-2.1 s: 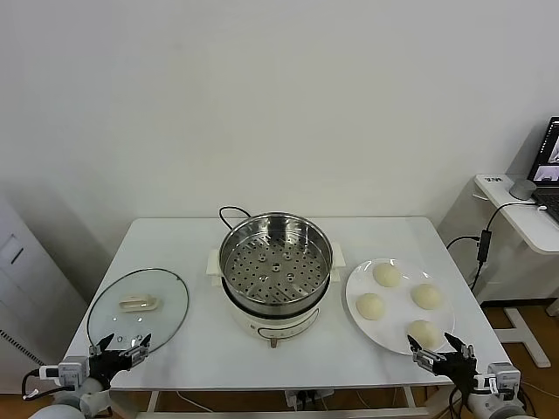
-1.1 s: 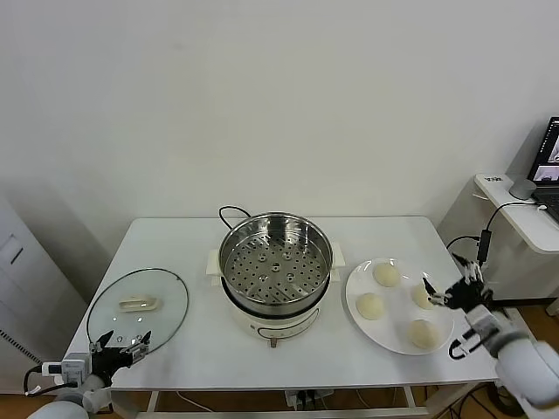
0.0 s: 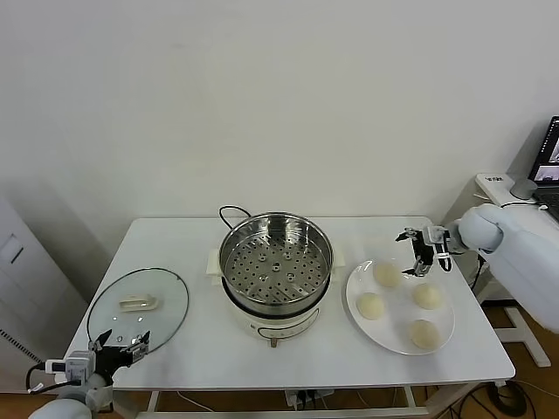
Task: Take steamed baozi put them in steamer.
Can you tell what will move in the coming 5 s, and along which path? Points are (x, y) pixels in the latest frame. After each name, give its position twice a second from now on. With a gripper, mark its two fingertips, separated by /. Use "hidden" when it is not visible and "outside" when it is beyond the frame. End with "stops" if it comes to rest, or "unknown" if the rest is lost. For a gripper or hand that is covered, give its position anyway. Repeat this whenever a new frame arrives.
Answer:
white baozi: (387, 274) (387, 274) (387, 271) (388, 258) (354, 212) (302, 202) (281, 224) (277, 240) stops
robot's right gripper: (401, 246)/(406, 276) (392, 259)/(400, 287) (387, 265)/(392, 284) (385, 243)/(391, 260) (334, 192)/(346, 209) (280, 200)/(298, 211) (268, 230)/(287, 235) (265, 242)/(288, 248) (271, 230)/(303, 240) (345, 225)/(375, 248) (378, 258)/(395, 289)

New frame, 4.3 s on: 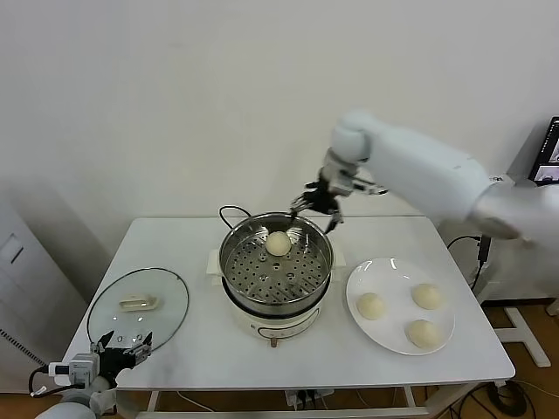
white baozi: (370, 306) (370, 306) (370, 306) (370, 306) (371, 305) (360, 290) (329, 254) (297, 238) (263, 251) (247, 261) (246, 263)
robot's right gripper: (313, 222)/(346, 236) (374, 244)/(396, 275) (378, 273)/(392, 304) (372, 289)/(384, 319) (374, 300)/(380, 316) (380, 271)/(386, 287) (342, 229)/(344, 245) (286, 236)/(285, 251) (259, 249)/(257, 264) (254, 257)/(251, 274) (269, 233)/(265, 263)

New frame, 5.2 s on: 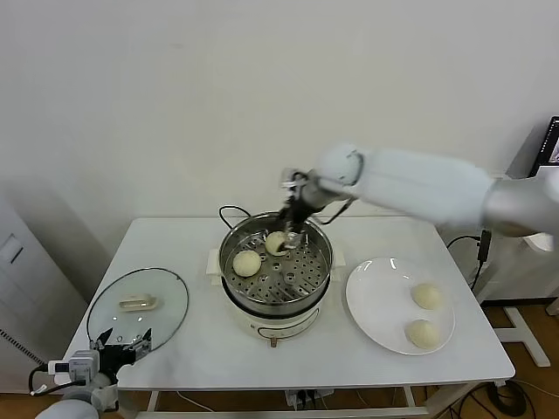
white baozi: (424, 333) (424, 333) (424, 333) (424, 333) (424, 333) (424, 333) (381, 306) (332, 275) (286, 247) (279, 274) (276, 289)
robot's right gripper: (306, 221)/(306, 251) (395, 248)/(403, 281) (417, 281)/(430, 313) (421, 302)/(438, 333) (421, 319)/(436, 345) (424, 327)/(432, 341) (403, 267)/(411, 279) (333, 220)/(343, 231) (275, 250)/(290, 256) (270, 280)/(285, 282) (269, 296)/(287, 296)

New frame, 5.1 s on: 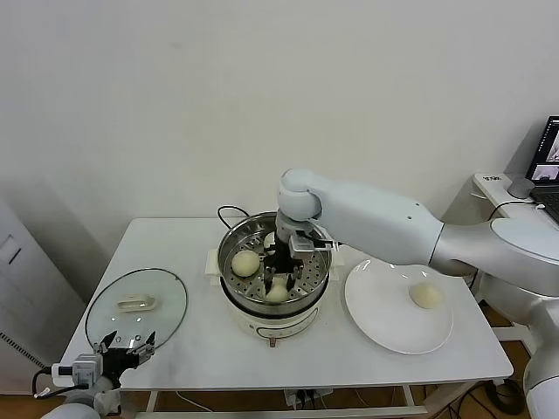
white baozi: (426, 296) (426, 296) (426, 296) (426, 296) (426, 296) (426, 296) (426, 296) (421, 289) (395, 253) (366, 249) (336, 252)
robot's right gripper: (267, 297)/(288, 297) (260, 276)/(295, 277) (330, 231)/(365, 243) (415, 240)/(442, 267) (429, 262)/(449, 290) (424, 274)/(442, 302) (426, 284)/(438, 305) (429, 283)/(437, 297) (399, 242)/(405, 257) (351, 223)/(353, 238) (320, 228)/(320, 243)

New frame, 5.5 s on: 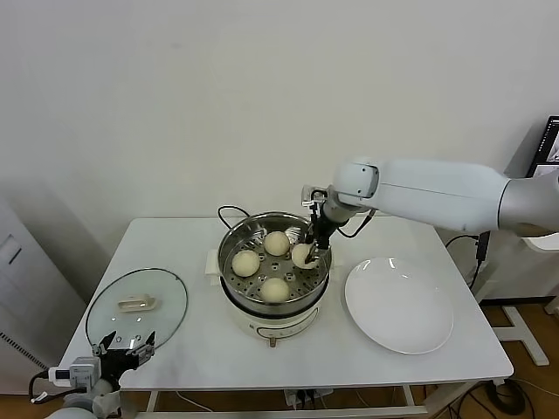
glass lid with cream handle: (137, 313) (137, 313) (137, 313) (137, 313) (137, 313) (137, 313) (137, 313) (137, 313) (136, 313) (128, 306) (136, 287)
robot's left gripper: (117, 330)/(155, 330) (116, 331)/(154, 331) (115, 329)/(153, 327) (115, 320)/(153, 321) (103, 297)/(140, 310) (123, 291)/(141, 311) (136, 289)/(140, 309) (135, 282)/(137, 301) (132, 277)/(135, 293) (130, 279)/(131, 283) (113, 254)/(114, 256)
robot's right gripper: (313, 249)/(314, 264) (309, 248)/(309, 273) (310, 213)/(305, 242) (334, 168)/(313, 189) (395, 191)/(366, 200) (432, 235)/(400, 238) (439, 251)/(407, 254) (440, 257)/(408, 261) (446, 255)/(413, 258) (448, 253)/(415, 255) (450, 250)/(417, 253)

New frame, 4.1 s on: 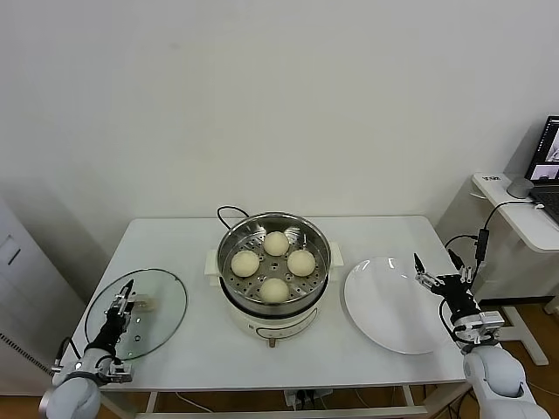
glass lid with cream handle: (136, 313) (125, 305) (140, 281) (161, 254) (200, 241) (241, 241) (262, 246) (272, 252) (274, 256) stops
robot's left gripper: (133, 278)/(136, 292) (128, 278)/(128, 280) (112, 247)/(113, 248) (147, 216)/(148, 218) (199, 207)/(199, 209) (241, 210)/(242, 212) (262, 212)/(262, 214) (272, 220)/(272, 222) (277, 223)/(277, 225) (274, 225)/(274, 227) (267, 224)/(270, 235)

